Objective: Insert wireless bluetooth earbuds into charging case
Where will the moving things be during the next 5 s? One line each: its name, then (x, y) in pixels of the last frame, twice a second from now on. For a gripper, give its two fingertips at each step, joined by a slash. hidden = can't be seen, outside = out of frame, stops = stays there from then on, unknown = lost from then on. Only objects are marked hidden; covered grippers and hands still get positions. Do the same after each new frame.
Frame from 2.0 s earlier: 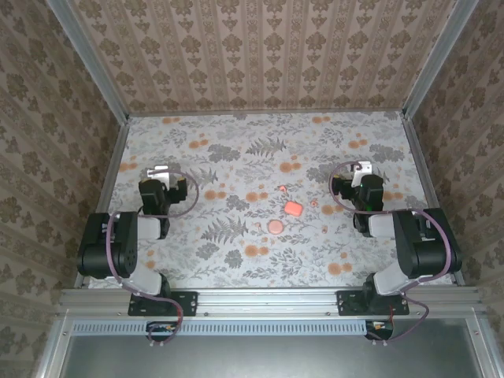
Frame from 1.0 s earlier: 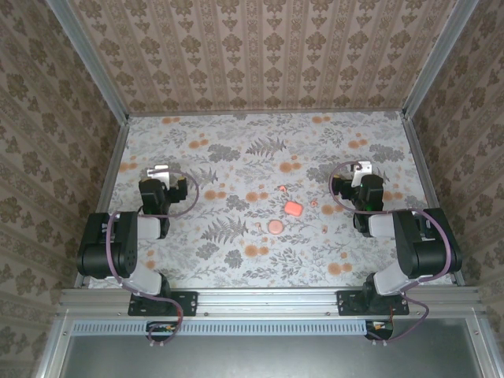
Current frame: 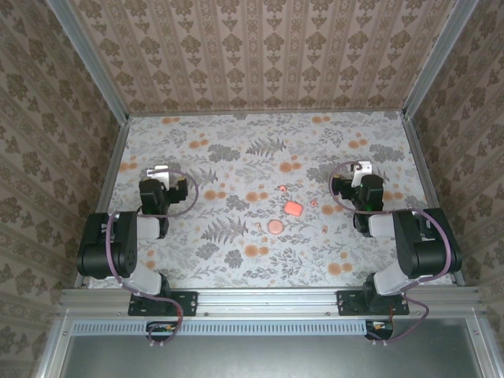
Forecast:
orange charging case: (293, 209) (293, 209) (293, 209) (293, 209) (293, 209) (293, 209) (293, 209) (294, 209) hidden (271, 171) (264, 173)
robot's left gripper: (153, 178)/(181, 177) (154, 178)/(181, 177) (162, 155)/(189, 157) (201, 173)/(224, 178) (200, 182)/(223, 185) (199, 185)/(221, 187) (199, 186)/(221, 189) (211, 183)/(229, 186) (239, 184)/(250, 195) (254, 178)/(264, 192) (257, 174)/(266, 187)
robot's right gripper: (335, 176)/(362, 174) (335, 176)/(362, 174) (334, 154)/(362, 154) (304, 199)/(332, 201) (289, 203)/(312, 207) (281, 208)/(305, 211) (283, 211)/(303, 213) (283, 207)/(299, 209) (271, 175)/(283, 178) (264, 175)/(272, 178) (257, 177)/(264, 179)

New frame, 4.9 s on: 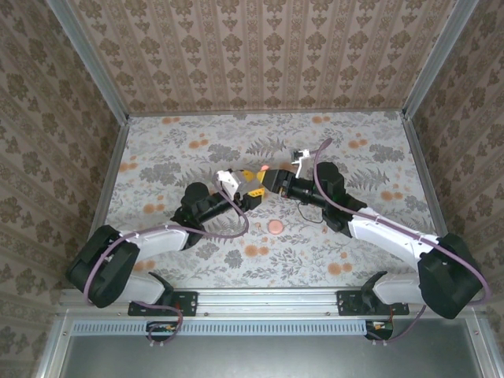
orange charging case: (265, 172) (262, 174) (261, 175) (262, 182) (263, 189) (261, 191) (261, 191) (265, 193) (276, 198) (274, 203) (269, 206)
robot's left gripper: (257, 175)/(266, 188) (260, 175)/(266, 184) (263, 178)/(266, 183) (264, 185)/(266, 190) (265, 192)/(266, 197) (264, 193)/(264, 198) (263, 194)/(264, 199) (261, 186)/(265, 206) (258, 197)/(263, 216) (259, 198)/(263, 216) (265, 203)/(268, 216)
robot's right gripper: (258, 176)/(266, 178) (254, 179)/(261, 181) (254, 179)/(261, 181) (269, 184)/(283, 175) (278, 200)/(282, 181) (272, 201)/(270, 184) (266, 195)/(264, 187) (268, 197)/(267, 191) (281, 200)/(281, 195) (276, 208)/(275, 203) (271, 210)/(270, 204)

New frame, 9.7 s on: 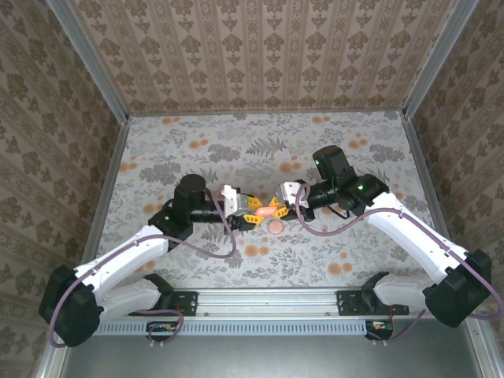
orange charging case: (266, 211) (266, 209) (266, 207) (264, 205) (257, 201) (250, 196) (243, 193) stops
robot's left gripper: (264, 207)/(265, 218) (264, 209)/(265, 216) (264, 206)/(264, 213) (263, 209)/(263, 215) (254, 204)/(256, 209) (247, 199)/(250, 202) (241, 197)/(244, 200) stops
robot's right gripper: (272, 213)/(271, 209) (270, 215)/(268, 201) (270, 209)/(269, 195) (273, 201)/(272, 186) (273, 189)/(277, 175) (284, 187)/(293, 180) (281, 179)/(293, 176) (278, 184)/(290, 181) (276, 189)/(287, 185) stops

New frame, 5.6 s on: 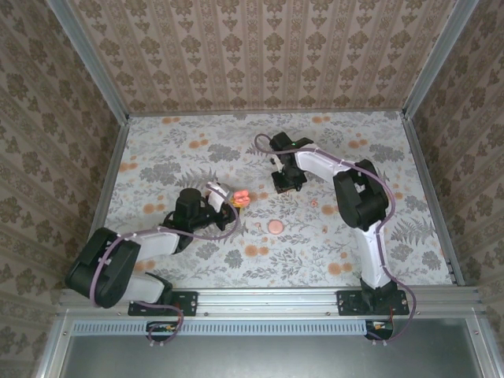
orange charging case: (241, 198) (251, 196) (260, 192) (262, 189) (261, 186) stops
robot's left gripper: (241, 202)/(243, 204) (249, 201)/(252, 204) (261, 195)/(263, 198) (262, 190)/(264, 193) stops
robot's right gripper: (281, 191)/(286, 189) (284, 185)/(289, 184) (278, 179)/(283, 177) (268, 178)/(272, 176) (258, 182)/(261, 180) (254, 183)/(258, 181) (252, 184)/(255, 181) (251, 187)/(254, 183) stops

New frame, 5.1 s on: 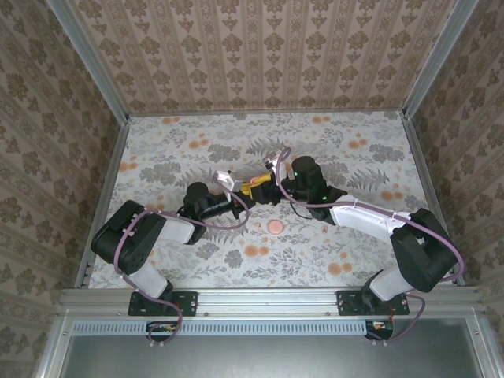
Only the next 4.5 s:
robot's left gripper: (260, 188)/(262, 191) (260, 188)/(262, 191) (257, 190)/(259, 193) (253, 191)/(255, 194) (251, 193)/(254, 196) (250, 195)/(253, 198) (252, 195)/(254, 199) (257, 197)/(259, 201) stops
robot's right gripper: (248, 189)/(255, 182) (251, 187)/(259, 179) (256, 177)/(266, 172) (255, 187)/(265, 189) (249, 189)/(259, 192) (248, 189)/(256, 192) (265, 183)/(273, 183) (257, 192)/(263, 192) (256, 196)/(261, 196) (255, 197)/(260, 197)

